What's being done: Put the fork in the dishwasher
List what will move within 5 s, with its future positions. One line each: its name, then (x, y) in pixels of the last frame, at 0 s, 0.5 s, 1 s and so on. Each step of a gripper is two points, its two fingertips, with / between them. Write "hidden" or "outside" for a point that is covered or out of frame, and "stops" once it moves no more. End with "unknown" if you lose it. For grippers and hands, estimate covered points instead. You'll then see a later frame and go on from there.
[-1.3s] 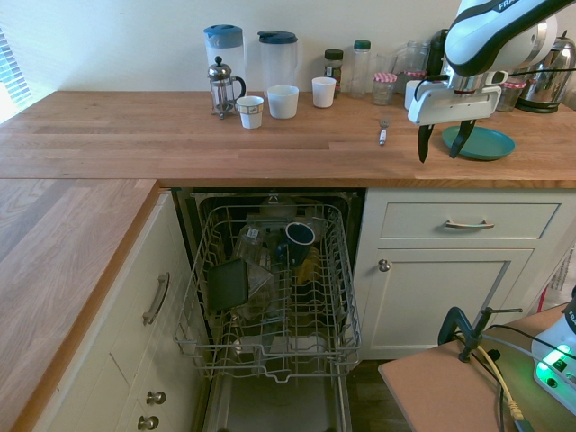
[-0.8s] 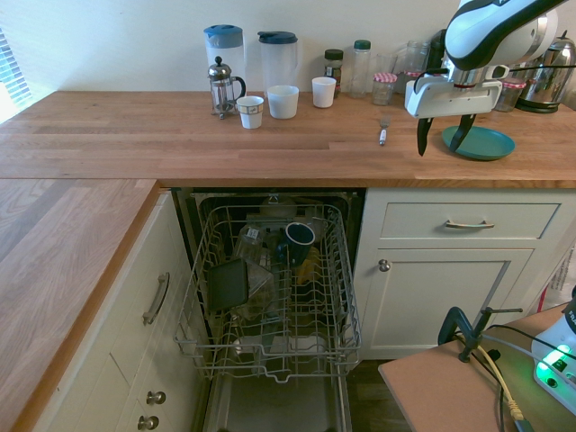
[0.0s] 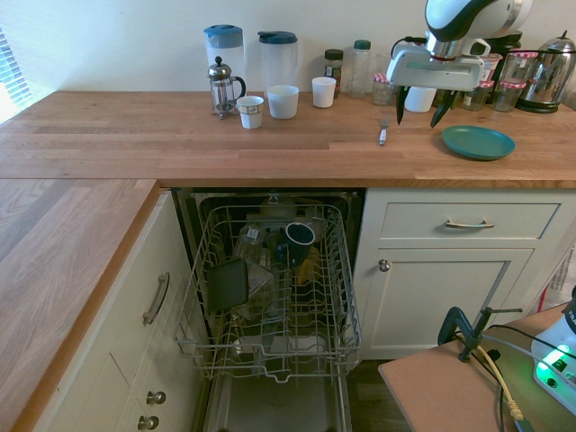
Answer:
fork with white handle: (383, 131) (383, 131) (383, 131) (383, 131) (383, 131) (383, 131) (383, 131) (383, 131) (386, 121) (383, 109) (369, 114)
robot gripper: (399, 125)/(431, 128) (381, 112)/(412, 118) (373, 116)/(402, 123) (372, 123)/(399, 129) (373, 126)/(397, 132) (374, 129)/(395, 134) (378, 132)/(390, 135) (381, 131)/(386, 133) (386, 119)/(389, 121) (381, 106)/(386, 108) (366, 110)/(371, 111)

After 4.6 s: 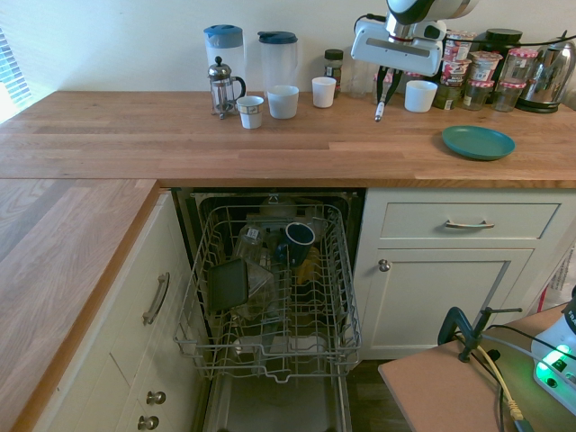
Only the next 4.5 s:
fork with white handle: (382, 106) (366, 115) (355, 140) (346, 166) (337, 194) (330, 224) (324, 255) (311, 273) (304, 289) (302, 297)
robot gripper: (379, 104)/(384, 105) (363, 112)/(368, 113) (352, 138)/(358, 139) (342, 165)/(349, 167) (333, 193)/(340, 195) (327, 223)/(334, 224) (320, 253)/(328, 253) (308, 270)/(315, 270) (300, 284)/(308, 284) (299, 292)/(307, 292)

